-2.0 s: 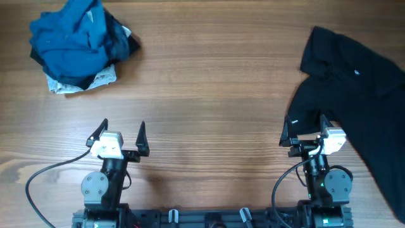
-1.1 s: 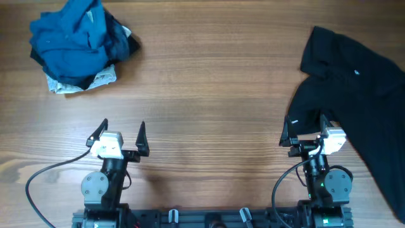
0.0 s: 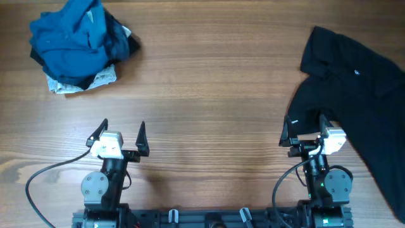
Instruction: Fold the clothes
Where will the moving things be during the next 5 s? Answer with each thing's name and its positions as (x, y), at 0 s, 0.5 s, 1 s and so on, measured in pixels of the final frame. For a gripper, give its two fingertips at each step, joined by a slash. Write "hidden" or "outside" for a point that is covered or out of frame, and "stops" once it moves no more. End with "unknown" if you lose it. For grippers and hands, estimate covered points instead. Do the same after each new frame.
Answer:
black polo shirt: (362, 104) (362, 104) (362, 104) (362, 104) (362, 104) (362, 104) (362, 104) (348, 107) (325, 111) (303, 116) (287, 120)
robot's right gripper: (288, 117)/(320, 116) (295, 113)/(305, 119) (313, 106)/(332, 121) (355, 107)/(376, 140) (319, 119)/(338, 144) (301, 119)/(318, 140) (293, 115)/(307, 134) (294, 119)/(300, 128) (258, 111)/(258, 111) (184, 121)/(187, 123) (175, 119)/(199, 131)

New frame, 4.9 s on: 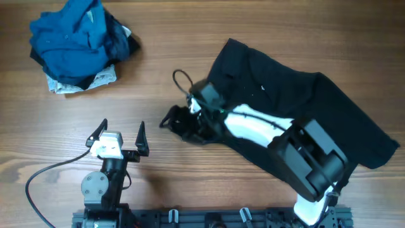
robot's left gripper: (110, 121)/(144, 123) (110, 121)/(144, 123) (127, 114)/(161, 126) (132, 110)/(164, 124) (135, 116)/(165, 120) (139, 129)/(172, 137) (182, 126)/(214, 137) (200, 147)/(230, 141) (191, 137)/(216, 124) (205, 135)/(210, 133) (196, 129)/(196, 129)
robot's right gripper: (163, 125)/(185, 138) (241, 81)/(267, 97) (291, 104)/(319, 126) (321, 115)/(345, 148) (339, 117)/(361, 153) (341, 103)/(362, 135) (348, 103)/(369, 135) (347, 103)/(369, 135) (342, 113)/(366, 144) (340, 116)/(365, 147) (319, 136)/(336, 162)

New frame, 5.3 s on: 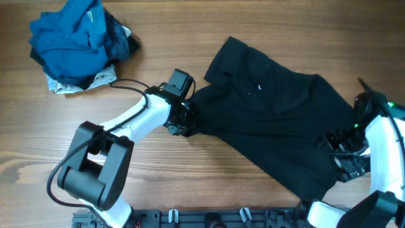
black polo shirt: (282, 118) (282, 118) (276, 111) (263, 92) (252, 77) (252, 78) (252, 79) (252, 79) (251, 79) (251, 80) (248, 77)
robot's left gripper: (193, 126)/(193, 126) (193, 126)/(193, 126) (192, 127)/(192, 127) (195, 111)/(195, 111) (179, 102)/(179, 102) (171, 102)/(171, 102) (171, 102)/(171, 102) (171, 103)/(171, 102) (171, 103)/(172, 103) (172, 99)/(172, 99) (181, 69)/(181, 69)
robot's right gripper: (319, 151)/(336, 178) (312, 149)/(317, 160) (309, 146)/(312, 152) (297, 83)/(299, 89) (280, 67)/(299, 85) (308, 100)/(329, 122) (294, 128)/(307, 146) (296, 121)/(307, 140) (287, 121)/(295, 133) (296, 131)/(296, 132) (332, 88)/(332, 88)

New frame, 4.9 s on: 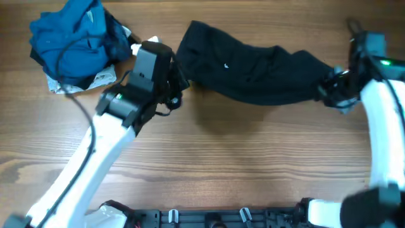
black polo shirt: (244, 70) (266, 108) (285, 138) (272, 120) (259, 102) (254, 74) (258, 71) (273, 81) (286, 97) (285, 101) (283, 102)
robot's left gripper: (179, 74)/(179, 73) (191, 83)/(191, 83) (187, 83)/(187, 83) (158, 24)/(158, 24) (168, 26)/(168, 26) outside outside outside (224, 56)/(224, 56) (179, 61)/(179, 61) (176, 76)/(176, 76)
robot's right gripper: (323, 93)/(323, 93) (382, 91)/(382, 91) outside outside outside (404, 56)/outside (397, 51)/(398, 52) (397, 53)/(397, 53) (395, 56)/(396, 56) (401, 58)/(401, 58) (402, 60)/(403, 61)

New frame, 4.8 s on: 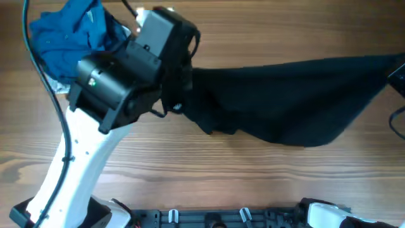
black polo shirt: (280, 100) (288, 106) (268, 108) (255, 87) (241, 69) (234, 67) stops
robot's left gripper: (173, 66)/(173, 66) (167, 80)/(167, 80) (143, 91)/(143, 91) (134, 36)/(134, 36) outside (132, 19)/(167, 14) (169, 92)/(204, 88) (193, 128)/(222, 123) (195, 130)/(221, 122) (206, 126)/(212, 124) (205, 127)/(211, 125)
robot's right gripper: (403, 58)/(404, 59) (402, 61)/(402, 61) outside (389, 25)/(389, 25) outside (338, 13)/(367, 33) (332, 46)/(364, 65) (323, 53)/(354, 70) (320, 54)/(351, 69) (316, 64)/(342, 77) (304, 71)/(328, 90)

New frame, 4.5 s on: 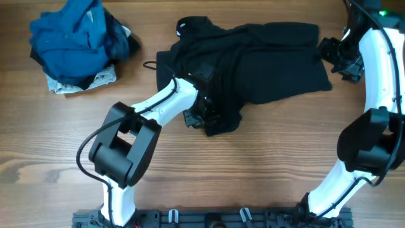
black polo shirt: (234, 67) (234, 67) (234, 67) (234, 67) (235, 70) (236, 75) (238, 82) (241, 89) (244, 92) stops
robot's left gripper: (206, 126)/(212, 124) (205, 127)/(211, 125) (204, 128)/(210, 126) (203, 130)/(208, 128) (203, 135)/(203, 135) (194, 143)/(194, 143) (173, 148)/(201, 140) (183, 160)/(208, 158) (198, 159)/(199, 159) stops
robot's right gripper: (316, 64)/(342, 77) (304, 71)/(328, 90) (303, 76)/(323, 93) (308, 80)/(327, 97) (317, 88)/(318, 89) (333, 101)/(333, 101) (342, 96)/(343, 98) (343, 95)/(344, 96) (342, 95)/(344, 96) (340, 105)/(353, 118) (329, 123)/(340, 137)

